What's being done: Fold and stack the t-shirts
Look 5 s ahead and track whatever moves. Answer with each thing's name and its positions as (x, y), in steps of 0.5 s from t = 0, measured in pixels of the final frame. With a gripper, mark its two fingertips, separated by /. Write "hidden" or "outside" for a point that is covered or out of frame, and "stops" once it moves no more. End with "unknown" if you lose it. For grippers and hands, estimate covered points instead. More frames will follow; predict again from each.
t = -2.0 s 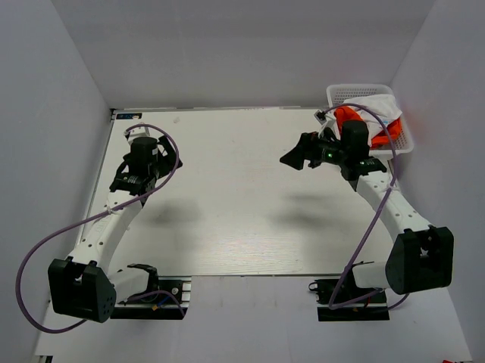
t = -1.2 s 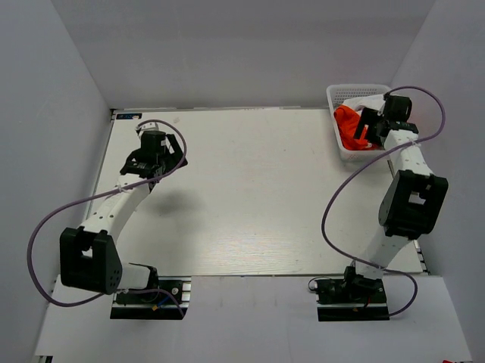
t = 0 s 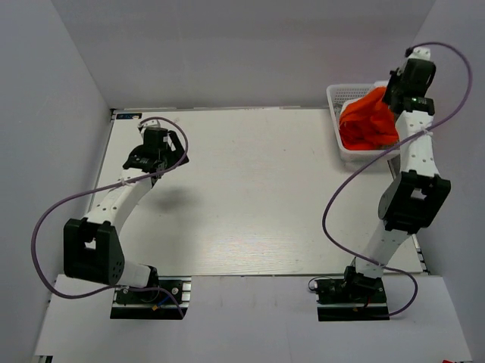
white t-shirt: (368, 104) (377, 78) (377, 82) (370, 101) (368, 118) (369, 119) (369, 119) (374, 101) (384, 72) (388, 53) (322, 108)
orange t-shirt: (368, 123) (377, 99) (379, 100) (372, 117) (365, 131) stops
robot's left gripper: (160, 167)/(183, 157) (158, 162)/(181, 152) (158, 162)/(180, 152) (161, 169)/(183, 159) (162, 172)/(185, 163) (164, 170)/(186, 161) (166, 170)/(188, 161) (168, 170)/(190, 162) (169, 167)/(191, 159) (167, 160)/(190, 152) (156, 153)/(179, 141)
robot's right gripper: (391, 94)/(391, 94) (431, 32)/(431, 32) (435, 32)/(435, 32) (396, 85)/(396, 85) (363, 119)/(384, 129) (375, 90)/(397, 99) (375, 111)/(375, 111) (392, 78)/(392, 78) (417, 24)/(417, 24) outside (321, 14)/(321, 14)

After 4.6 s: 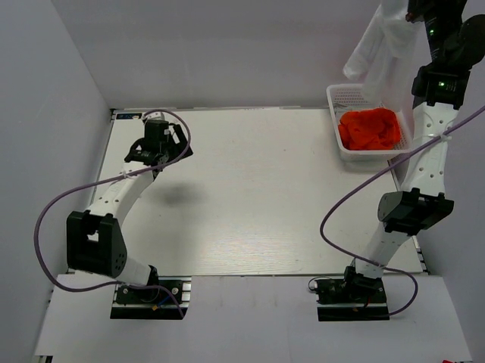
white t-shirt: (386, 51) (310, 119) (247, 176) (250, 178) (250, 178) (250, 173) (250, 153) (249, 135) (253, 167) (250, 184) (249, 185)
robot's left gripper: (166, 158)/(189, 149) (153, 157)/(176, 144) (157, 177)/(178, 162) (181, 184)/(201, 173) (193, 171)/(205, 165) (207, 160)/(207, 160) (180, 95)/(180, 95) (125, 83)/(125, 83) (117, 80)/(117, 80) (177, 130)/(190, 125) (178, 144)/(200, 135)
robot's right gripper: outside (299, 34)/(299, 34) (272, 158)/(289, 159) (292, 167)/(314, 170) (297, 191)/(319, 194) (305, 195)/(305, 195) (336, 138)/(336, 138) (401, 105)/(401, 105) (404, 97)/(404, 97) (302, 146)/(322, 150) (292, 140)/(312, 143)

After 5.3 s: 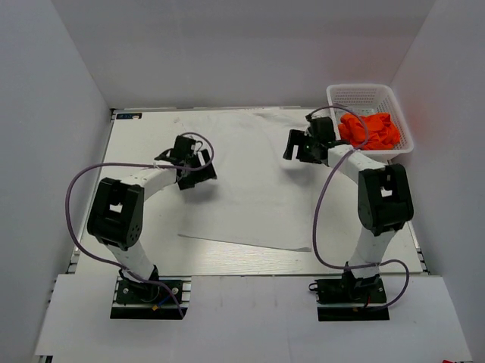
white t-shirt: (249, 181) (246, 181) (231, 180) (227, 179) (225, 178) (226, 170) (227, 166) stops
robot's left gripper: (195, 185)/(216, 177) (206, 181)/(225, 170) (192, 138)/(210, 129) (181, 128)/(201, 121) (151, 155)/(169, 144) (160, 143)/(178, 133) (155, 154)/(174, 142) (145, 227)/(160, 211) (149, 220)/(158, 209) (148, 218)/(154, 211) (150, 211)/(150, 211)
robot's right gripper: (284, 156)/(304, 159) (277, 183)/(297, 185) (234, 246)/(248, 233) (250, 182)/(272, 178) (263, 157)/(283, 157) (281, 138)/(299, 142) (278, 140)/(298, 141) (283, 185)/(303, 186) (281, 208)/(303, 207) (275, 229)/(295, 222) (278, 235)/(283, 232)

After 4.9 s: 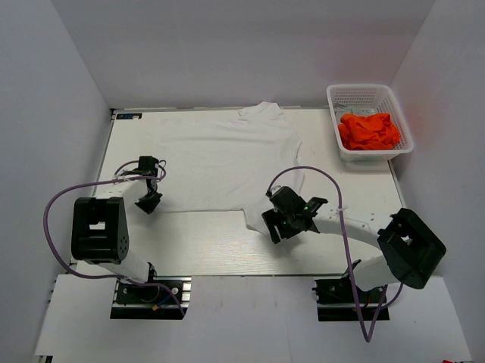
white t-shirt: (227, 166) (227, 166) (226, 159) (225, 152) (224, 148) (224, 148) (231, 161) (240, 189) (242, 194) stops
robot's left gripper: (150, 211)/(150, 211) (151, 211)/(151, 211) (156, 187)/(156, 187) (154, 170)/(154, 170) (148, 159)/(161, 143) (155, 166)/(170, 150) (161, 184)/(176, 168) (162, 224)/(182, 209) (156, 188)/(174, 172) (151, 185)/(169, 170) (151, 185)/(170, 170)
robot's right gripper: (273, 239)/(289, 231) (280, 229)/(280, 229) (278, 185)/(278, 185) (279, 154)/(279, 154) (266, 130)/(285, 132) (269, 164)/(289, 166) (281, 183)/(300, 188) (300, 215)/(322, 221) (263, 203)/(282, 203) (248, 184)/(265, 185) (261, 182)/(281, 182)

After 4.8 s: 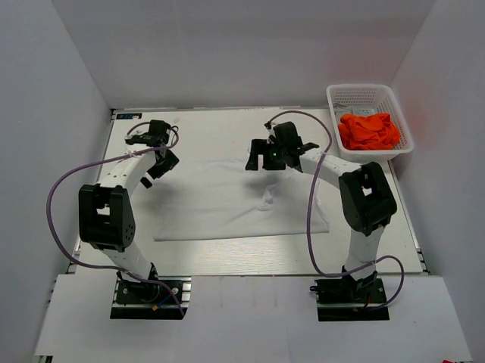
white t-shirt: (242, 194) (242, 194) (242, 194) (242, 194) (242, 194) (242, 194) (242, 194) (241, 197) (239, 204) stops
robot's left gripper: (150, 185)/(169, 169) (152, 193)/(171, 178) (154, 198)/(173, 184) (154, 180)/(171, 165) (150, 171)/(165, 157) (158, 164)/(160, 163) (158, 165)/(158, 165) (156, 168)/(156, 168) (152, 175)/(152, 175) (140, 222)/(156, 203) (155, 202)/(171, 184)
robot's right gripper: (247, 168)/(265, 168) (262, 203)/(280, 202) (243, 190)/(260, 190) (253, 162)/(274, 162) (266, 131)/(285, 131) (265, 136)/(280, 135) (269, 139)/(269, 139) (283, 140)/(283, 140) (293, 169)/(293, 169) (288, 223)/(303, 221) (282, 205)/(303, 208)

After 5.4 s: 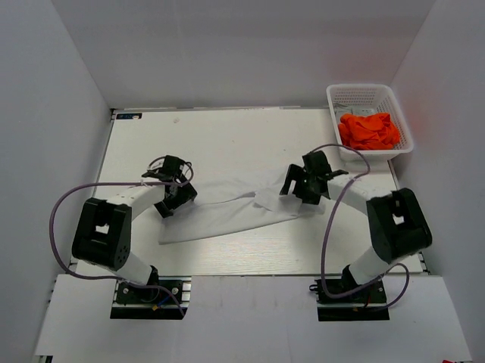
white t-shirt: (239, 205) (251, 182) (255, 187) (255, 186) (254, 179) (254, 173) (254, 173) (254, 173) (254, 168) (254, 153) (254, 148)
robot's left gripper: (174, 214)/(193, 201) (242, 223)/(265, 216) (247, 224)/(272, 224) (195, 227)/(221, 222) (195, 231)/(220, 227) (209, 234)/(234, 233) (218, 233)/(230, 233) (232, 232)/(232, 232) (233, 221)/(233, 221) (232, 169)/(232, 169) (233, 149)/(233, 149)
robot's right gripper: (281, 193)/(301, 201) (254, 131)/(270, 133) (252, 121)/(269, 120) (246, 176)/(266, 173) (242, 160)/(262, 159) (253, 169)/(274, 168) (270, 231)/(289, 231) (277, 235)/(280, 235) (273, 213)/(273, 213) (273, 168)/(273, 168) (272, 150)/(272, 150)

